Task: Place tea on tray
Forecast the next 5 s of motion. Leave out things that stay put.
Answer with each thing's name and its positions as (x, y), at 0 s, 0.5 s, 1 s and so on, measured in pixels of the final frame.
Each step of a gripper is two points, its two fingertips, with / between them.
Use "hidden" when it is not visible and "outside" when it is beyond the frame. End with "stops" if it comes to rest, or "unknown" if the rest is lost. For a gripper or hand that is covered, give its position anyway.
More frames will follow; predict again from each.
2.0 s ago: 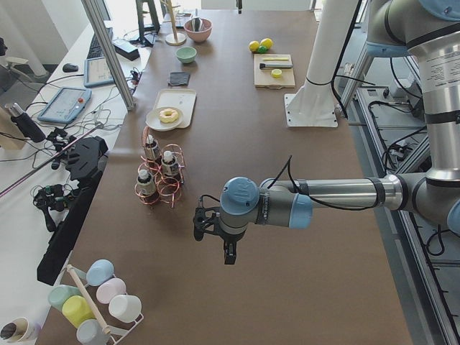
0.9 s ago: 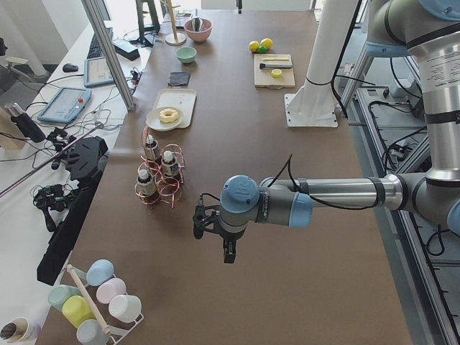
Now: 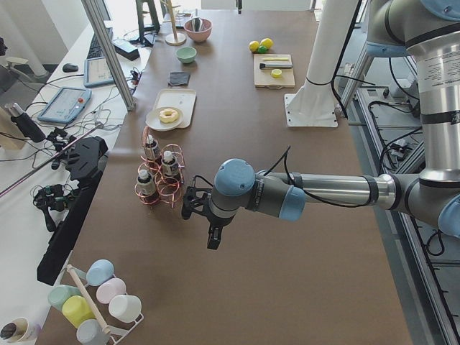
robot's left gripper: (211, 244)/(215, 217) (204, 241)/(211, 215) (188, 224)/(199, 200) (170, 193)/(182, 171) (169, 171)/(177, 152) (170, 163)/(176, 145) (166, 162)/(171, 146) (163, 161)/(167, 147) (163, 161)/(167, 149) stops
robot's right gripper: (239, 17)/(237, 11) (235, 17)/(232, 11) (227, 13)/(224, 6) (224, 12)/(220, 6) stops

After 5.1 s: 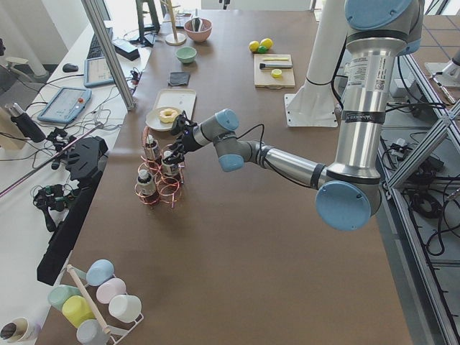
tea bottle with white cap: (171, 168) (171, 168) (169, 166) (165, 159) (170, 145) (183, 128) (207, 106) (219, 97) (224, 96) (228, 95) (230, 95)
robot's left gripper: (166, 161)/(170, 150) (167, 162)/(170, 152) (165, 159)/(167, 153) (157, 150)/(160, 144) (158, 135)/(162, 128) (172, 114)/(176, 108) (200, 94)/(203, 90) (224, 80)/(227, 77) (228, 83)/(231, 80) (228, 82)/(231, 79) (226, 78)/(234, 68)

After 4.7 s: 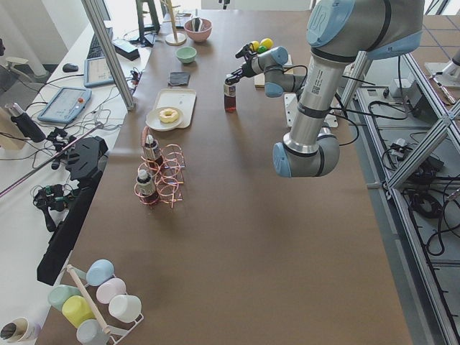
robot's left gripper: (227, 82)/(232, 77) (224, 74)/(233, 64) (217, 90)/(227, 78) (209, 139)/(218, 123) (205, 196)/(215, 178) (203, 218)/(214, 198) stops
robot's right gripper: (224, 13)/(220, 7) (223, 13)/(219, 7) (219, 17)/(215, 12) (213, 31)/(210, 27) (216, 58)/(212, 53) (228, 74)/(223, 66) (232, 82)/(227, 72) (232, 84)/(228, 74) (232, 85)/(228, 76) (232, 86)/(228, 77) (226, 81)/(225, 78)

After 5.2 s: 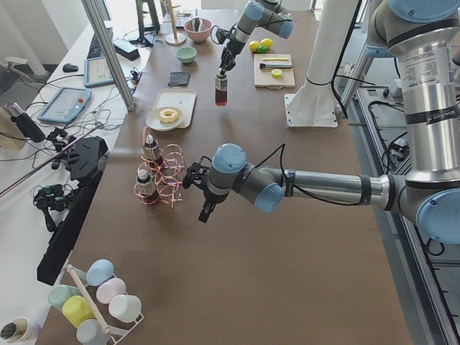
tea bottle with white cap: (221, 88) (203, 85) (184, 81) (172, 80) (174, 82) stops
robot's left gripper: (204, 219)/(214, 198) (203, 217)/(214, 197) (203, 216)/(214, 196) (202, 215)/(213, 195) (201, 215)/(212, 194) (200, 215)/(212, 195) (200, 215)/(211, 195) (201, 215)/(212, 195) (207, 226)/(216, 203) (216, 239)/(224, 215) (209, 247)/(220, 222)
robot's right gripper: (221, 77)/(220, 73) (199, 62)/(199, 59) (174, 68)/(174, 64) (168, 68)/(168, 64) (170, 70)/(170, 66) (171, 72)/(171, 68) (171, 74)/(171, 67) (170, 69)/(172, 61) (178, 53)/(179, 46) (191, 37)/(191, 29) (200, 25)/(200, 18)

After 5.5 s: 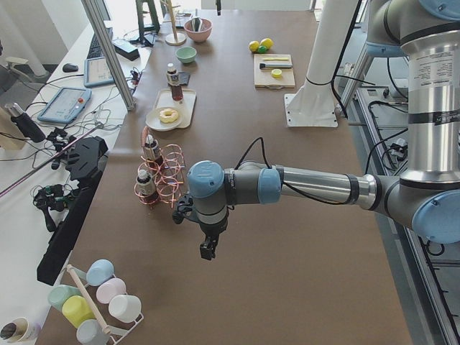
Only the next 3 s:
robot's left gripper: (212, 256)/(223, 231) (215, 262)/(225, 236) (218, 268)/(227, 242) (219, 270)/(227, 243) (223, 274)/(231, 246) stops
robot's right gripper: (218, 19)/(217, 12) (232, 10)/(230, 3) stops

